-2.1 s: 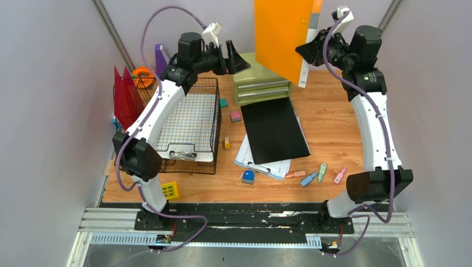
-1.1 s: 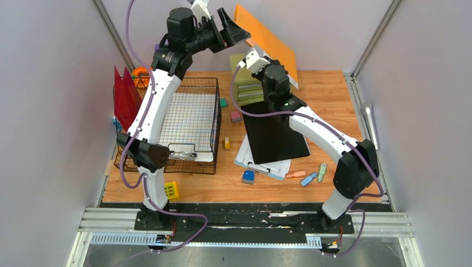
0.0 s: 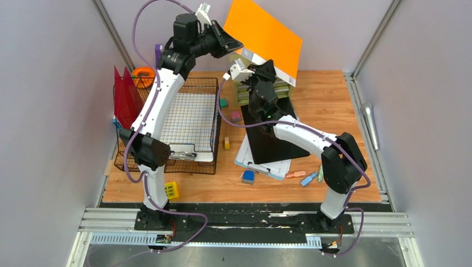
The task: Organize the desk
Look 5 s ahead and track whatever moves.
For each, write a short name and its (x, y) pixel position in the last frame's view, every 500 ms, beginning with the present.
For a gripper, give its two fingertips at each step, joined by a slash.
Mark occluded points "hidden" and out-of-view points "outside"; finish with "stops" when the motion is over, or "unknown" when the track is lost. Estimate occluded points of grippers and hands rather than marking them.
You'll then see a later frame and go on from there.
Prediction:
orange folder: (262, 41) (249, 33) (206, 14) (160, 28) (108, 36) (79, 39) (92, 51) (106, 66) (115, 69) (119, 70) (122, 74)
robot's left gripper: (241, 44)/(241, 44) (225, 39)/(225, 39) (182, 19)/(182, 19) (137, 38)/(137, 38) (97, 57)/(97, 57) (68, 57)/(68, 57) (92, 77)/(92, 77) (104, 89)/(104, 89) (109, 87)/(109, 87) (115, 89)/(115, 89) (119, 91)/(119, 91)
robot's right gripper: (267, 63)/(269, 61) (257, 73)/(267, 63) (262, 82)/(277, 69) (276, 84)/(293, 72) (273, 88)/(290, 77) (271, 95)/(287, 83) (273, 95)/(289, 84) (277, 94)/(293, 83) stops

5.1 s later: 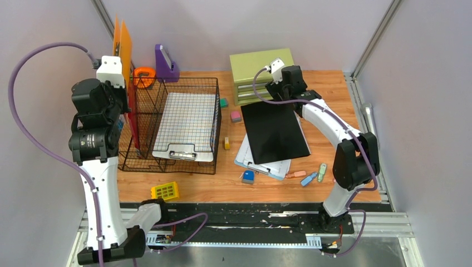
orange folder: (122, 74) (124, 93) (124, 90) (126, 95) (128, 100) (128, 103) (128, 103) (127, 101) (127, 101) (128, 101) (128, 104)
robot's left gripper: (119, 92)/(119, 92) (122, 115)/(122, 115) (121, 109)/(121, 109) (123, 111)/(123, 111) (126, 115)/(126, 115) (125, 115)/(125, 115) (128, 115)/(128, 115) stops
robot's right gripper: (279, 95)/(295, 84) (277, 94)/(293, 83) (277, 97)/(292, 86) (276, 97)/(291, 87) (273, 99)/(288, 89) (273, 99)/(287, 89) (273, 98)/(288, 88) (272, 100)/(287, 89) (271, 100)/(286, 90) (271, 100)/(285, 90) (268, 104)/(282, 93)

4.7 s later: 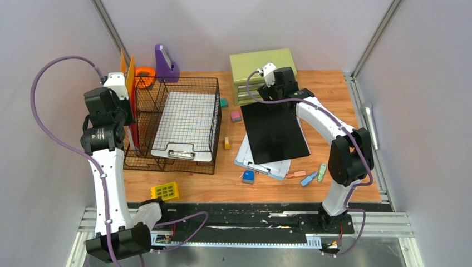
orange folder: (128, 102) (128, 105) (131, 112) stops
robot's left gripper: (128, 111)/(128, 111) (124, 114)/(133, 114) (111, 105)/(137, 105) (116, 89)/(144, 92) (154, 88)/(176, 94) (210, 90)/(225, 103) (250, 103)/(262, 118) (252, 127)/(266, 138) (244, 139)/(259, 147) (247, 141)/(263, 149) (246, 141)/(262, 149)
robot's right gripper: (269, 101)/(284, 90) (269, 106)/(283, 95) (272, 107)/(286, 97) (277, 114)/(292, 105) (291, 119)/(307, 112) (293, 127)/(308, 126) (294, 126)/(307, 126) (291, 128)/(302, 129) (290, 129)/(301, 130) (290, 130)/(297, 132) (292, 126)/(295, 127)

